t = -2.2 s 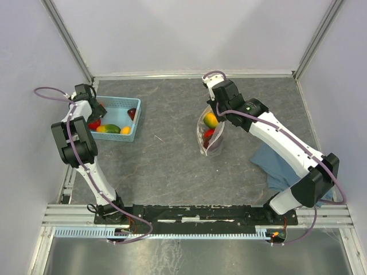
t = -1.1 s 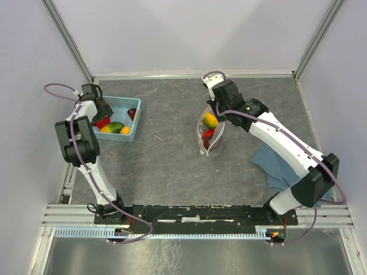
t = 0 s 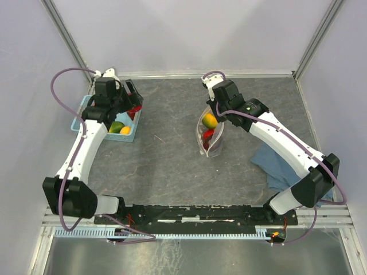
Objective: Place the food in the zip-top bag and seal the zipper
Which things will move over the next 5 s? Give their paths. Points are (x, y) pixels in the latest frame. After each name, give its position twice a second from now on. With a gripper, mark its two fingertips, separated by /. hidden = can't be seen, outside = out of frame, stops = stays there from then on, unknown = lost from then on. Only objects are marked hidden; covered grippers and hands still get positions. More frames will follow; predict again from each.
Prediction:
red apple: (134, 104) (167, 113) (190, 119) (196, 125) (196, 131) (196, 130) (202, 129) (197, 132) (195, 131) (196, 131) (192, 130)
yellow-green fruit: (210, 121) (209, 121) (208, 122) (210, 122) (211, 122) (213, 123) hidden (214, 124) (215, 126) (214, 126) (218, 126)
small red pepper: (209, 134) (209, 135) (210, 134) (211, 136) (212, 136) (214, 137) (212, 137) (214, 138) stops
robot's left gripper: (126, 105)/(142, 99) (159, 113)/(174, 110) (185, 115)/(198, 117) (199, 126)/(211, 130) (192, 128)/(207, 130) (191, 128)/(205, 130) (201, 125)/(213, 129) (189, 132)/(204, 133) (189, 130)/(205, 133) (189, 128)/(206, 132) (177, 128)/(195, 130)
robot's right gripper: (218, 112)/(218, 112) (218, 114)/(218, 114) (216, 113)/(216, 113) (215, 115)/(215, 115) (214, 115)/(214, 115) (212, 117)/(212, 117) (211, 117)/(211, 117) (211, 117)/(211, 117) (209, 118)/(209, 118) stops

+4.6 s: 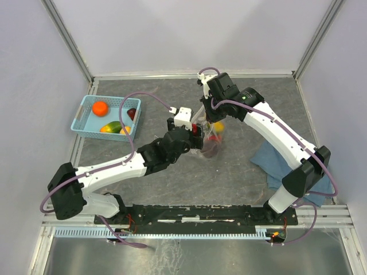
clear zip-top bag: (206, 135) (208, 133) (205, 135) (204, 135) (204, 136) (204, 136) (205, 136) (205, 136) (205, 136) (203, 137) (199, 138)
red apple: (194, 131) (191, 129) (193, 128) (196, 127) (195, 128) (194, 130) (195, 130) (198, 132) (202, 133) (199, 135) (194, 137)
yellow-green fruit: (216, 126) (219, 126) (215, 126) (212, 125) (214, 127) (216, 128) (216, 128) (215, 128) (215, 128) (209, 130) (200, 133)
dark purple round fruit: (210, 149) (209, 148) (208, 149) (209, 149) (208, 150) (209, 150) (209, 150) (209, 150) (209, 150) (206, 152) (200, 155)
robot's left gripper: (186, 129)/(203, 133) (178, 128)/(196, 130) (183, 123)/(201, 125) (189, 124)/(206, 127) (190, 128)/(207, 130) (187, 130)/(204, 130) (190, 131)/(207, 133) (189, 131)/(207, 133) (182, 133)/(200, 134) (185, 140)/(193, 140) (188, 138)/(188, 138)

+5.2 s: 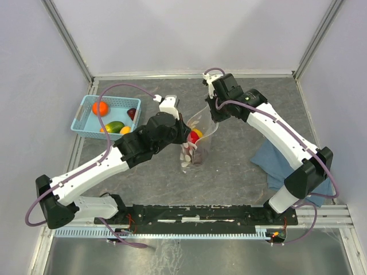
clear zip-top bag: (198, 139) (197, 137) (197, 136) (198, 134) (201, 133) (206, 131) (210, 131) (213, 132) stops
red apple: (192, 137) (193, 135) (194, 134) (195, 133) (198, 132) (204, 131) (208, 132) stops
yellow-green fruit: (196, 135) (199, 133) (201, 131) (202, 130) (205, 128) (210, 125) (212, 123) (211, 124) stops
dark purple round fruit: (197, 156) (196, 153) (195, 152) (196, 150) (201, 148) (211, 147) (218, 146) (221, 145) stops
robot's left gripper: (190, 130)/(190, 130) (188, 130)/(188, 130) (189, 129)/(189, 129) (190, 128)/(190, 128) (184, 126)/(184, 126) (184, 126)/(184, 126) (178, 125)/(188, 125) (137, 113)/(154, 107) (109, 124)/(125, 114) (106, 128)/(117, 114) (108, 132)/(118, 118)
robot's right gripper: (213, 118)/(213, 118) (211, 119)/(213, 118) (210, 124)/(219, 122) (212, 134)/(217, 134) (214, 123)/(214, 123) (219, 122)/(219, 122) (220, 119)/(220, 119) stops

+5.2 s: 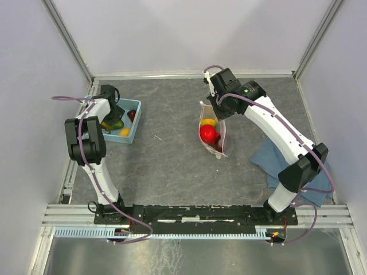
green-orange mango: (112, 124) (112, 123) (112, 122) (126, 119) (149, 115) (183, 120) (201, 124) (203, 129) (206, 131) (210, 146) (209, 148)
robot's left gripper: (109, 133)/(118, 120) (107, 134)/(116, 122) (107, 132)/(115, 123) (119, 121)/(129, 111) (146, 117)/(157, 109) (183, 120)/(194, 117) (207, 124)/(217, 123) (200, 131)/(211, 127) (202, 130)/(215, 126) (199, 133)/(215, 128) (190, 129)/(207, 125)

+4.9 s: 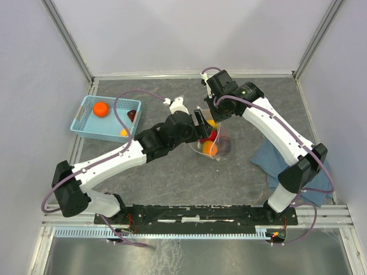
round orange: (101, 109) (101, 109) (101, 109) hidden (101, 110) (99, 110) (98, 111) (98, 109) (106, 106) (128, 103) (149, 108)
robot's left gripper: (196, 132)/(212, 128) (170, 124)/(188, 119) (127, 120)/(143, 109) (107, 120)/(120, 107) (95, 120)/(107, 108) (95, 118)/(107, 107) (93, 117)/(105, 106) (94, 117)/(105, 108) (101, 113)/(112, 103) (123, 110)/(135, 101) (142, 111)/(156, 104)

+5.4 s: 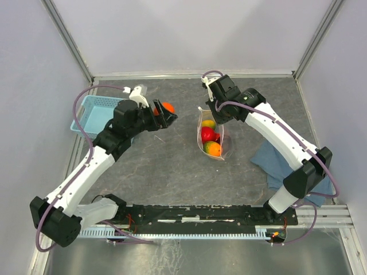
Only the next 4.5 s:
red apple: (207, 135) (207, 135) (207, 136) (207, 136) (206, 135) (206, 135) (206, 135) (204, 133) (198, 132) (196, 131)
green-orange mango: (213, 149) (212, 149) (211, 149) (210, 150) (209, 150) (209, 149) (208, 149) (207, 148) (204, 147) (203, 146)
round orange: (165, 111) (181, 117) (198, 123) (207, 128) (211, 131) (214, 133) (213, 133) (213, 132) (211, 130) (211, 129)
yellow-green fruit: (208, 125) (208, 125) (209, 125) (209, 125) (209, 125) (209, 125) (210, 125) (208, 124) (202, 124) (200, 124)
robot's left gripper: (163, 119)/(176, 116) (195, 132)/(208, 135) (201, 134)/(215, 137) (197, 132)/(213, 134) (194, 131)/(212, 133) (188, 129)/(205, 130) (185, 139)/(193, 139) (191, 132)/(191, 132) (191, 128)/(191, 128) (189, 129)/(194, 129)

